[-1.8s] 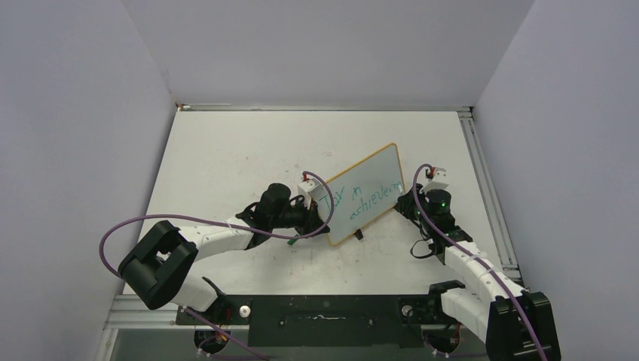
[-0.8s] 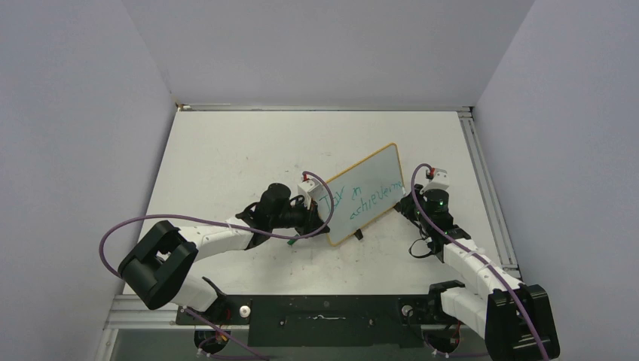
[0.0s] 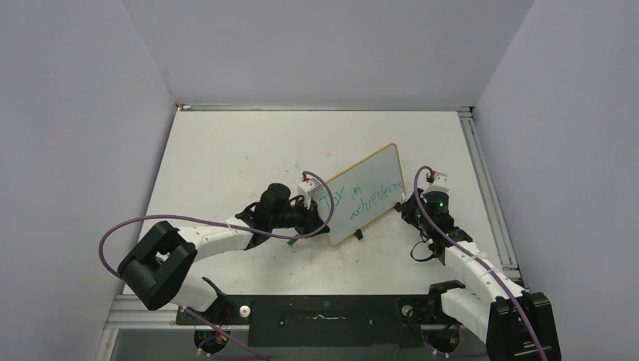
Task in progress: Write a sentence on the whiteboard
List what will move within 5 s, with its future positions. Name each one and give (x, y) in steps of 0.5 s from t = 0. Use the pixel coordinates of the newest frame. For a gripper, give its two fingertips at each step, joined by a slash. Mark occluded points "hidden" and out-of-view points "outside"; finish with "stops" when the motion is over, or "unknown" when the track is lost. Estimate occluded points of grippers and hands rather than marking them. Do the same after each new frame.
white marker pen: (406, 203) (406, 203) (411, 201) (417, 193) (405, 191) (380, 215) (355, 244) (350, 252) (351, 255) (351, 259) (349, 251)
robot's left gripper: (328, 228)/(330, 229) (328, 228)/(329, 229) (328, 228)/(329, 229) (324, 226)/(331, 233) (304, 221)/(320, 232) (287, 186)/(304, 206) (329, 237)/(332, 266) (340, 249)/(340, 275) (343, 259)/(343, 262) stops
robot's right gripper: (404, 205)/(407, 206) (403, 205)/(407, 206) (408, 200)/(412, 201) (415, 192)/(419, 193) (408, 189)/(411, 190) (372, 214)/(374, 212) (352, 253)/(353, 252) (344, 260)/(345, 258) (343, 260)/(344, 259) (347, 246)/(349, 243) (349, 249)/(352, 243)

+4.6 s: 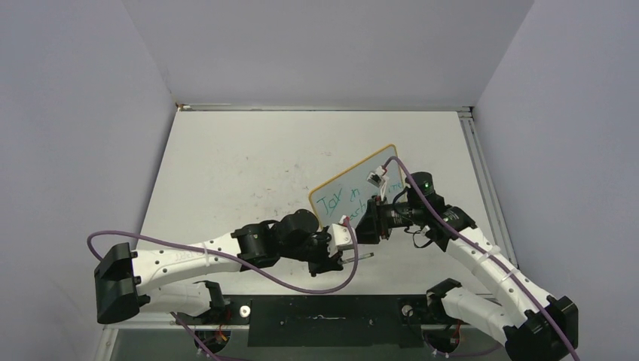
white marker pen: (351, 259) (349, 249) (348, 247) (348, 247) (347, 248) (349, 247) (349, 245) (349, 245) (349, 245) (349, 245) (349, 256)
green marker cap: hidden hidden hidden hidden hidden hidden hidden hidden hidden (306, 258) (316, 273)
robot's left gripper: (343, 263)/(343, 266) (342, 258)/(342, 262) (343, 258)/(343, 262) (339, 250)/(343, 264) (286, 238)/(303, 247) (283, 236)/(297, 243) (287, 238)/(297, 243) (290, 237)/(298, 241) (292, 242)/(295, 243) (294, 255)/(297, 257) (314, 275)/(316, 278)
robot's right gripper: (347, 241)/(350, 236) (350, 251)/(353, 246) (350, 253)/(351, 250) (350, 252)/(351, 250) (353, 246)/(354, 243) (356, 245)/(357, 242) (357, 244)/(358, 241) (357, 243)/(358, 241) (357, 243)/(358, 240) (357, 242)/(358, 240) (354, 252)/(356, 250)

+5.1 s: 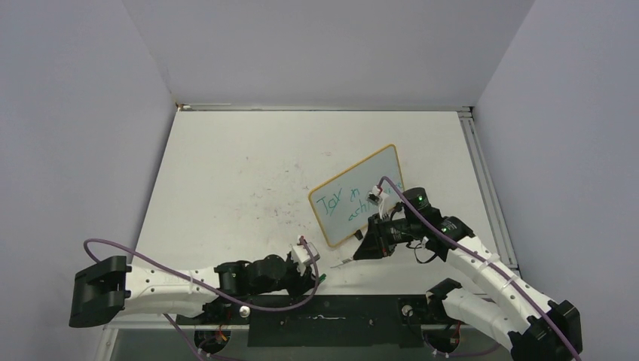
white marker pen: (349, 260) (350, 274) (350, 274) (349, 275) (347, 276) (346, 275) (344, 271) (343, 267) (353, 256) stops
green marker cap: (321, 279) (328, 285) (329, 286) (328, 287) (330, 287) (332, 284) (330, 279) hidden (335, 253) stops
robot's left gripper: (317, 279)/(319, 282) (325, 285)/(327, 289) (326, 286)/(327, 289) (325, 286)/(326, 289) (326, 285)/(328, 289) (331, 281)/(332, 285) (334, 279)/(335, 282) (332, 275)/(333, 278) (310, 247)/(324, 260) (260, 207)/(287, 206) (199, 168)/(233, 160)
robot's right gripper: (354, 257)/(356, 255) (355, 269)/(357, 268) (354, 270)/(356, 269) (353, 271)/(355, 269) (352, 272)/(354, 271) (347, 273)/(350, 271) (339, 273)/(342, 270) (337, 269)/(340, 266) (355, 263)/(375, 256) (367, 223)/(396, 220) (419, 170)/(452, 178)

